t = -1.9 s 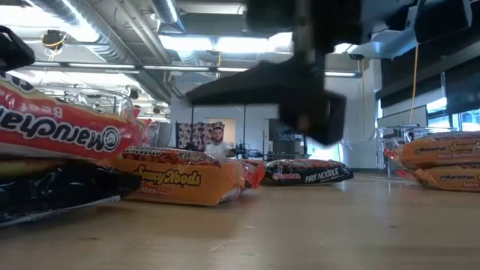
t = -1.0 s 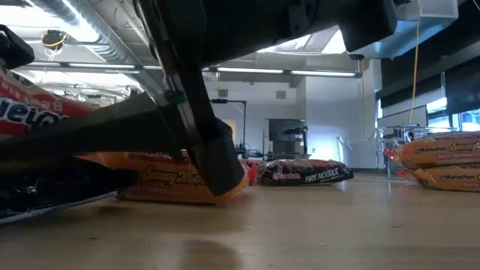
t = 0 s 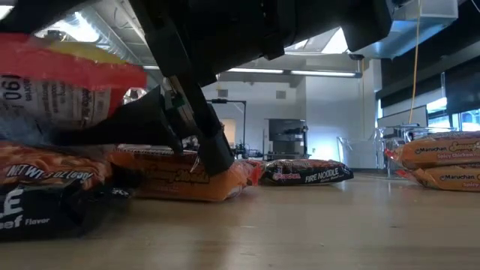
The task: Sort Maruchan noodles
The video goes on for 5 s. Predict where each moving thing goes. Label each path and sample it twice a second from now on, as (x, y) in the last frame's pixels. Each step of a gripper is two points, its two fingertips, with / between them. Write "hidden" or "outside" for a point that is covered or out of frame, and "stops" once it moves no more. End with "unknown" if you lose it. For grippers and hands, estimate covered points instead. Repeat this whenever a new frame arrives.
red beef ramen packet: (49, 90) (56, 64) (62, 39) (73, 31) (81, 45) (101, 59) (113, 50) (103, 20) (101, 31) (97, 69) (87, 112)
black Fire Noodle packet: (30, 189) (35, 188) (40, 187) (41, 187) (41, 187) (45, 187) stops
robot's left gripper: outside outside outside outside (132, 16)/outside (129, 85)/(87, 25) (121, 77)/(100, 48) (110, 38)/(95, 15) (106, 29)/(98, 16) (97, 70)/(93, 66) (97, 111)/(95, 109)
robot's right gripper: outside/(59, 126) (15, 65)/(48, 97) (17, 15)/(53, 50) outside/(80, 20) outside/(82, 27) (114, 59)/(124, 71) (117, 48)/(128, 64) outside outside/(231, 20) (253, 79)/(248, 88) (247, 103)/(244, 108)

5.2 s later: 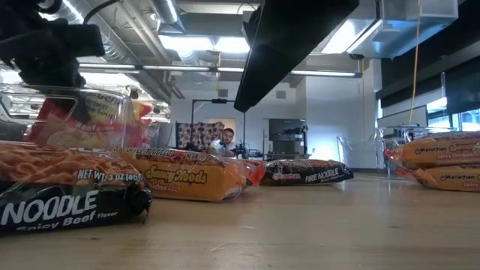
red beef ramen packet: (83, 129) (79, 135) (77, 140) stops
black Fire Noodle packet: (307, 172) (307, 172) (307, 172) (307, 172) (307, 172) (307, 172) (307, 172) (307, 172) (307, 172) (294, 170) (289, 170)
robot's left gripper: (91, 122)/(89, 121) (87, 128)/(83, 127) (89, 121)/(83, 119) (105, 86)/(98, 79) (135, 48)/(123, 32) (177, 59)/(176, 52) (209, 80)/(211, 75) (233, 90)/(236, 85) (274, 116)/(280, 111) (258, 162)/(265, 163) (249, 145)/(255, 148)
robot's right gripper: (247, 103)/(243, 108) (236, 96)/(234, 103) (233, 92)/(232, 102) (233, 93)/(234, 103) (275, 115)/(271, 118) (288, 143)/(287, 142) (290, 144)/(292, 147) (285, 137)/(290, 142) (333, 157)/(332, 158) (338, 165)/(334, 174) (300, 105)/(300, 121)

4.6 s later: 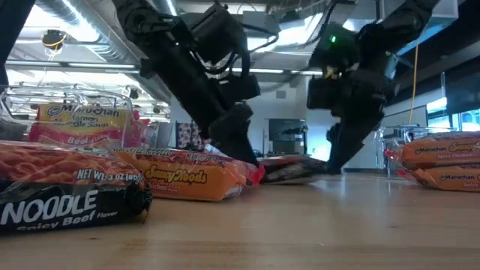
black Fire Noodle packet: (291, 170) (288, 170) (285, 170) (284, 168) (285, 164) (284, 154) (282, 141) (314, 117) (353, 98) (366, 123) (368, 140)
robot's left gripper: (250, 164)/(257, 168) (254, 140)/(260, 141) (254, 177)/(260, 182) (257, 180)/(263, 186) (257, 181)/(263, 187) (256, 181)/(262, 187) (253, 156)/(258, 160) (243, 134)/(245, 137) stops
robot's right gripper: (335, 158)/(328, 171) (288, 101)/(292, 115) (277, 146)/(286, 157) (274, 157)/(282, 172) (272, 142)/(276, 167) (271, 151)/(274, 169) (272, 137)/(272, 142) (301, 91)/(301, 94) (353, 98)/(353, 98) (365, 127)/(368, 128) (349, 137)/(352, 138)

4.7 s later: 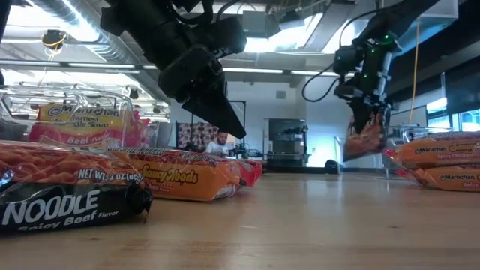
black Fire Noodle packet: (366, 137) (369, 142) (360, 141) (344, 130) (336, 124) (337, 133) (338, 143) (339, 151) stops
clear plastic bin: (384, 153) (379, 153) (371, 153) (364, 152) stops
robot's right gripper: (357, 133)/(360, 134) (351, 137)/(354, 139) (341, 136)/(345, 137) (334, 122)/(336, 122) (339, 127)/(338, 126) (337, 145)/(336, 144) (338, 148)/(337, 147) (340, 149)/(337, 147) (344, 148)/(340, 145) (344, 139)/(341, 135) (334, 102)/(333, 99)

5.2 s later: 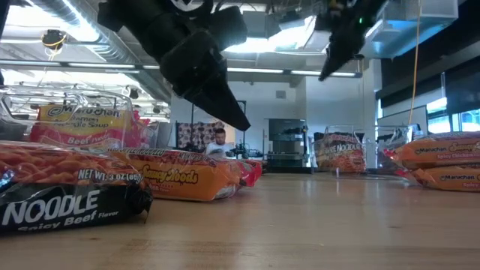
black Fire Noodle packet: (48, 187) (48, 187) (48, 187) (51, 187) (91, 191) (169, 202) (163, 204) (184, 205) (179, 204) (173, 204) (169, 202)
robot's left gripper: (245, 127)/(247, 128) (218, 100)/(216, 95) (128, 85)/(112, 57) outside (54, 175)/(40, 151) (188, 158)/(177, 148) (134, 50)/outside (136, 181)/(107, 176) (121, 183)/(81, 182) (123, 182)/(81, 184) (130, 179)/(86, 187)
robot's right gripper: (321, 80)/(320, 80) (302, 42)/(298, 51) outside/(262, 14) outside/(273, 75) (303, 11)/(284, 96) (289, 17)/(283, 100) (239, 93)/(258, 146) (235, 131)/(258, 186) (216, 150)/(248, 205) (204, 135)/(238, 214) (182, 124)/(217, 210)

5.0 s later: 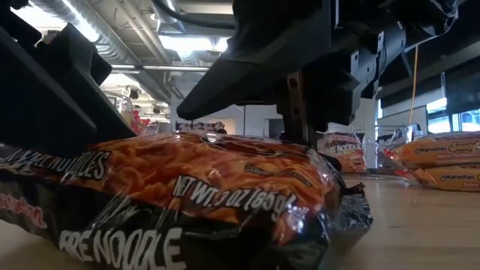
black Fire Noodle packet: (169, 202) (184, 171) (199, 140) (214, 109) (270, 77) (318, 58) (332, 86) (342, 114) (346, 139) (348, 151) (346, 152)
robot's left gripper: (130, 179)/(86, 187) (136, 173)/(97, 182) (101, 87)/(30, 56) outside outside outside outside (180, 30)/(172, 26) (187, 26)/(177, 17) stops
robot's right gripper: (182, 124)/(217, 210) (181, 127)/(199, 182) (188, 126)/(193, 148) (230, 55)/(230, 63) (279, 25)/(278, 29) (320, 44)/(320, 45) (334, 72)/(334, 72) (341, 109)/(340, 109) (339, 136)/(338, 136) (338, 145)/(337, 145) (342, 146)/(338, 143)

